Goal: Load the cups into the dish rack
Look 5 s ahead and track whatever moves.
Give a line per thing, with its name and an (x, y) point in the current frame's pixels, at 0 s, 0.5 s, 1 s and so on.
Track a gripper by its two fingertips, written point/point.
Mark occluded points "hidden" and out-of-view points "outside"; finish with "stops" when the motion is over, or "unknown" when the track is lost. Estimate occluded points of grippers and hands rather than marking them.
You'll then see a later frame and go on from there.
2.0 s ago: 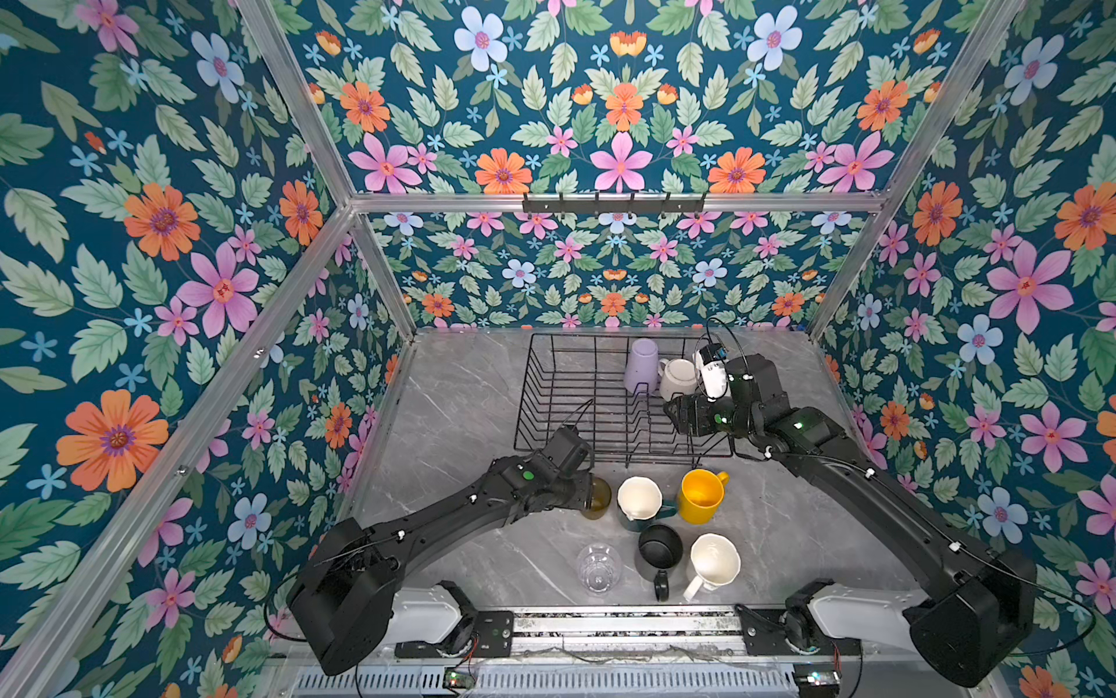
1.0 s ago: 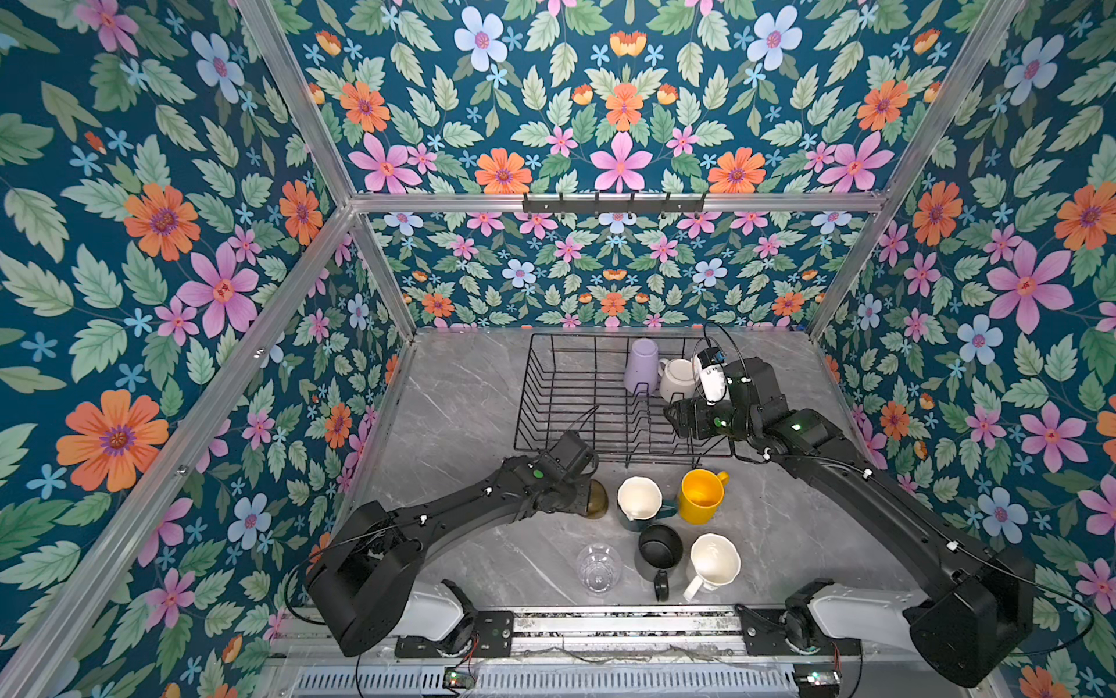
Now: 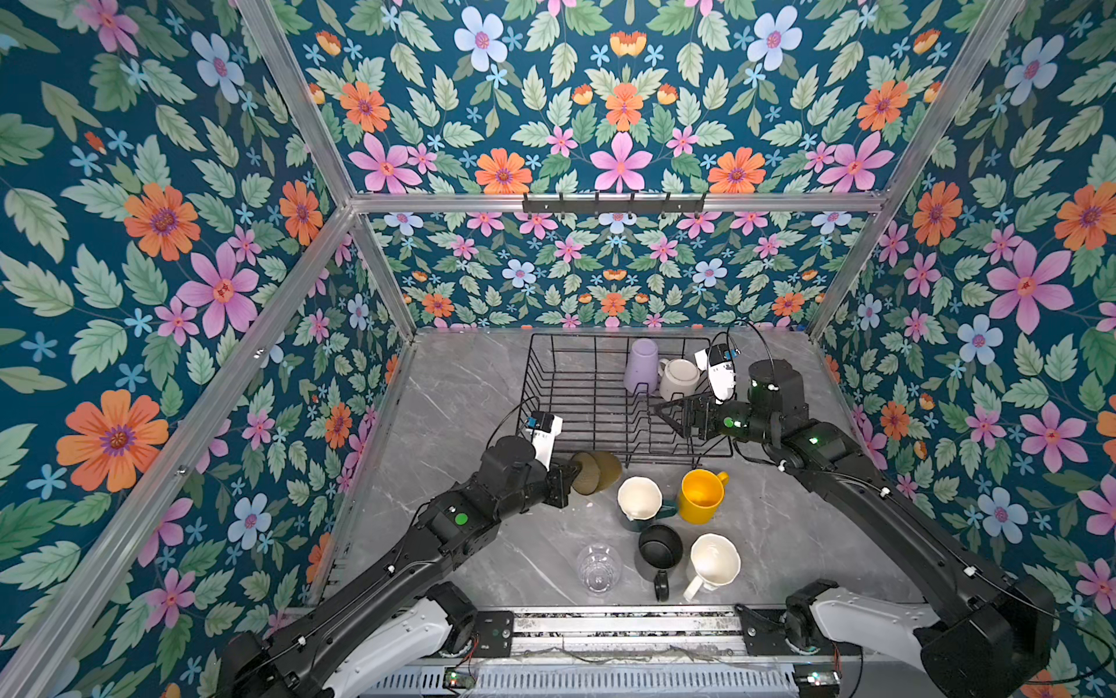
amber textured glass: (596, 471) (609, 448) (613, 446) (616, 445) (616, 445) (619, 441) (629, 430) (639, 420) (676, 403) stops
robot's left gripper: (580, 466)/(582, 466) (595, 440)/(597, 440) (603, 435)/(604, 436) (604, 435)/(605, 436) (604, 436)/(605, 436) (606, 438)/(607, 438) (605, 436)/(607, 437) (586, 426)/(603, 436) (525, 415)/(561, 416) (510, 418)/(548, 417) (505, 420)/(544, 418)
robot's right gripper: (656, 407)/(681, 401) (645, 417)/(657, 410) (630, 434)/(633, 426) (618, 445)/(619, 437) (617, 448)/(616, 440) (618, 450)/(617, 445) (618, 448)/(616, 442) (639, 426)/(642, 421) (676, 410)/(696, 406) (687, 404)/(713, 400) (682, 407)/(706, 401)

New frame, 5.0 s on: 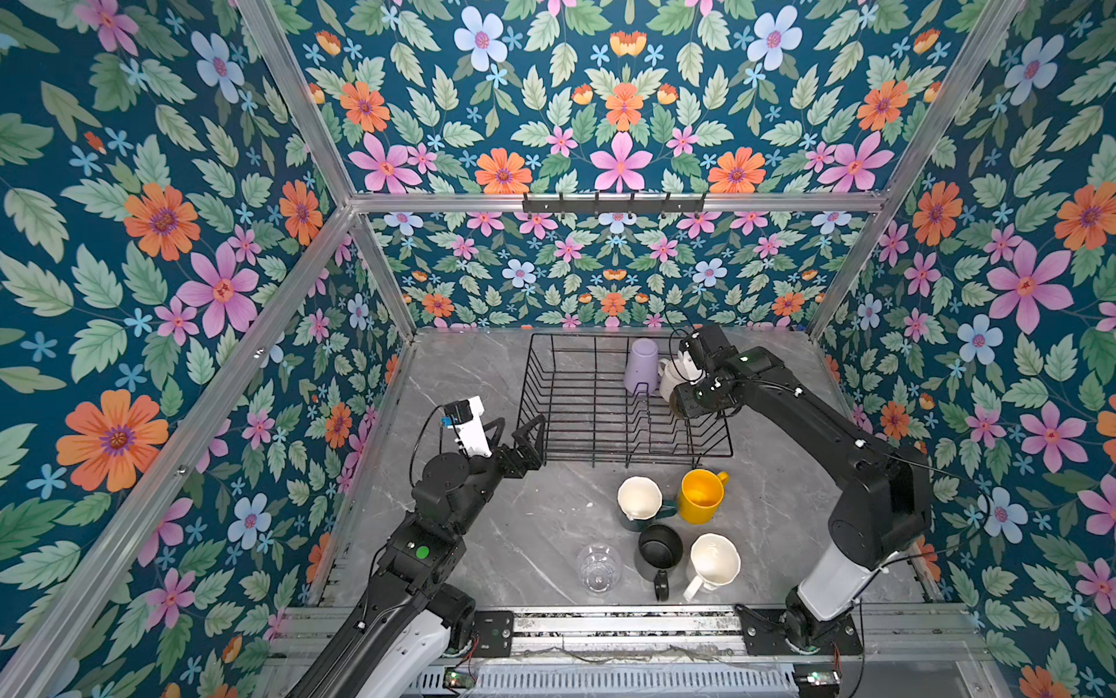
robot's left gripper: (505, 420)/(544, 418) (502, 422)/(542, 419) (501, 423)/(541, 420) (499, 425)/(539, 422) (499, 429)/(538, 425) (522, 444)/(554, 444) (558, 480)/(587, 487) (567, 523)/(595, 536) (569, 546)/(597, 561) (569, 547)/(591, 559) (578, 550)/(586, 555)

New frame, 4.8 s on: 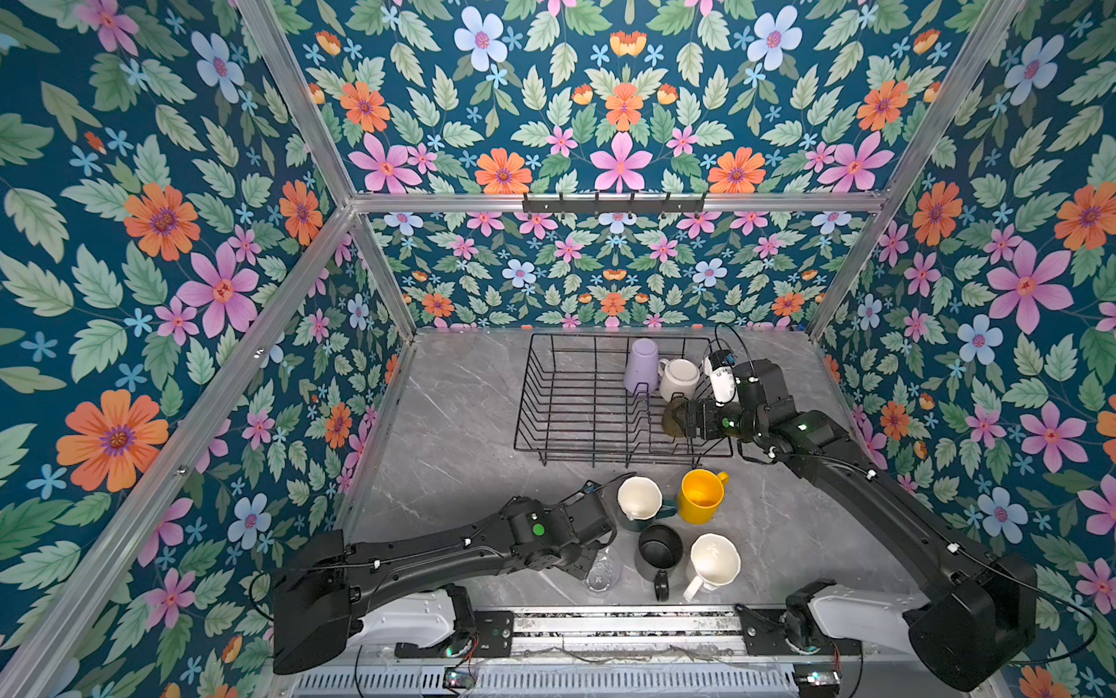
clear glass: (598, 567) (598, 564) (589, 534) (589, 484) (604, 439) (623, 435) stops
robot's left gripper: (573, 550)/(587, 557) (579, 552)/(581, 553) (568, 524)/(570, 525) (560, 477)/(563, 478) (582, 434)/(584, 435) (600, 426)/(601, 426) (603, 424)/(604, 425) stops
robot's right gripper: (673, 413)/(710, 408) (673, 413)/(710, 408) (669, 412)/(704, 407) (661, 409)/(687, 404) (665, 409)/(680, 404) (661, 414)/(667, 408) (647, 431)/(646, 420) (631, 441)/(630, 430) stops

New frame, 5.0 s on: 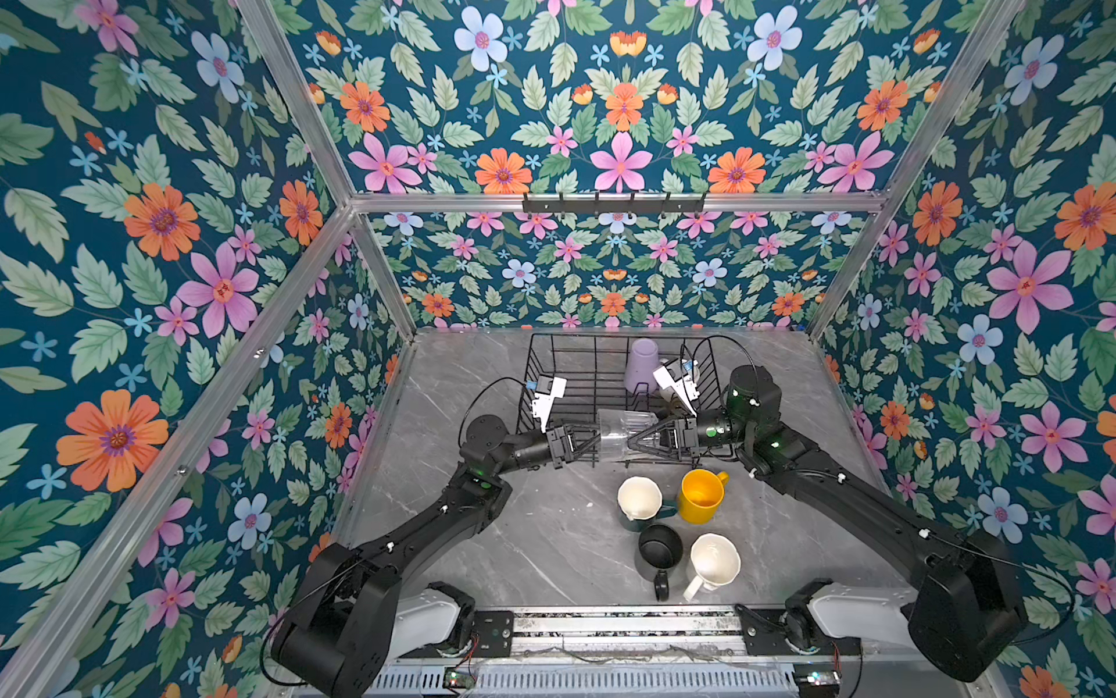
clear glass: (628, 435) (628, 436) (625, 435) (624, 433) (657, 414) (670, 403) (663, 400) (656, 396) (646, 403) stops
robot's left gripper: (609, 428)/(609, 429) (610, 430)/(610, 431) (610, 431)/(610, 431) (610, 430)/(611, 431) (603, 425)/(611, 435) (548, 407)/(577, 412) (520, 408)/(556, 408) (509, 410)/(546, 409) (505, 412)/(543, 411) stops
robot's right gripper: (629, 441)/(626, 432) (627, 440)/(625, 431) (626, 437)/(624, 429) (628, 434)/(627, 426) (660, 417)/(663, 411) (673, 405)/(692, 403) (660, 396)/(687, 392) (644, 396)/(671, 388) (637, 406)/(662, 397) (634, 415)/(659, 406) (633, 418)/(657, 408)

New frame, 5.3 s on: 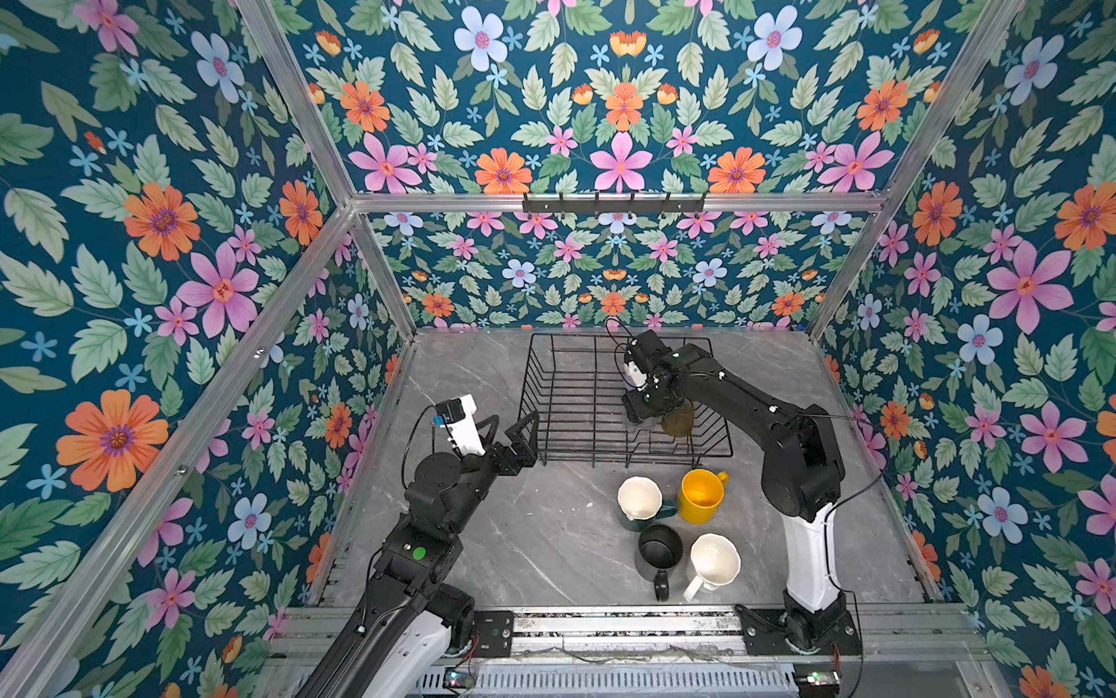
tall white mug: (713, 562) (713, 562) (713, 562) (713, 562) (713, 562) (714, 561) (715, 559) (713, 550) (720, 530) (697, 486) (662, 426)
robot's left gripper: (499, 417)/(537, 414) (498, 418)/(537, 415) (497, 418)/(536, 414) (497, 417)/(537, 414) (498, 414)/(537, 412) (500, 413)/(539, 412) (502, 414)/(541, 413) (504, 415)/(542, 414) (504, 414)/(542, 414) (525, 410)/(559, 423) (553, 411)/(579, 444)
robot's right gripper: (631, 417)/(658, 407) (630, 414)/(659, 403) (661, 419)/(693, 409) (712, 484)/(742, 476) (722, 529)/(749, 525) (724, 555)/(747, 552) (724, 556)/(738, 555) (730, 553)/(733, 553) (742, 533)/(746, 533) (718, 491)/(720, 491) (679, 426)/(680, 427)

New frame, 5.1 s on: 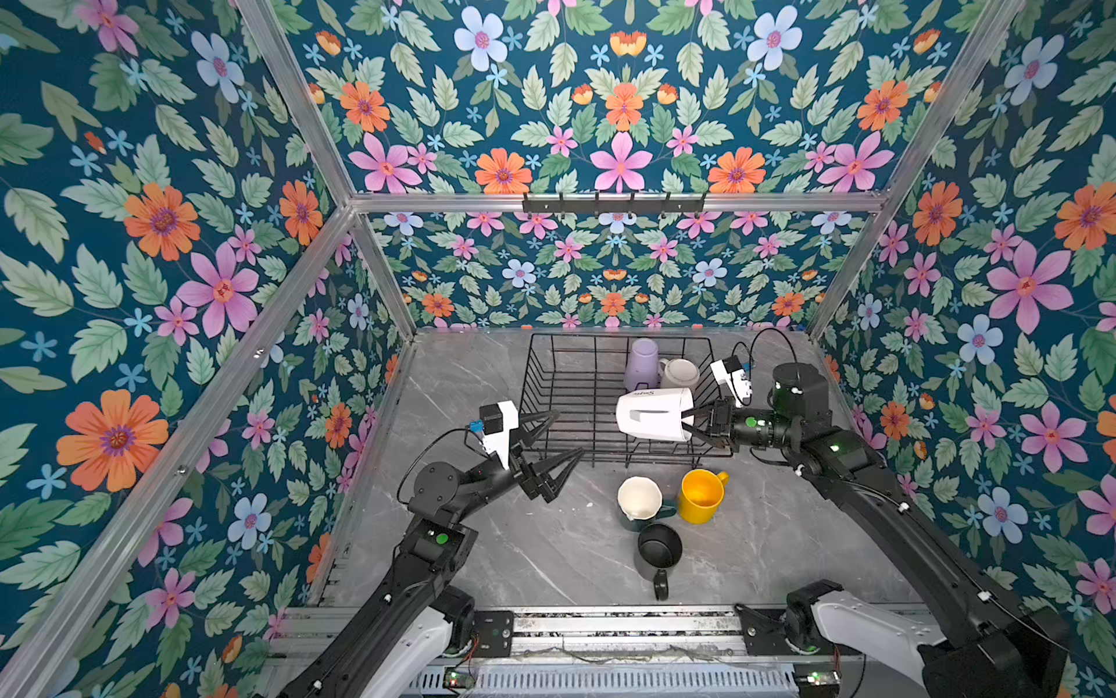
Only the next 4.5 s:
tall white mug: (656, 414) (637, 417) (621, 423) (609, 431) (598, 434) (589, 436) stops
robot's left gripper: (558, 412)/(582, 448) (570, 414)/(591, 454) (575, 412)/(594, 454) (578, 412)/(596, 456) (580, 413)/(597, 457) stops
robot's right gripper: (673, 418)/(674, 419) (656, 408)/(656, 409) (637, 424)/(637, 425) (625, 433)/(625, 434) (615, 436)/(615, 437) (603, 437)/(603, 438) stops

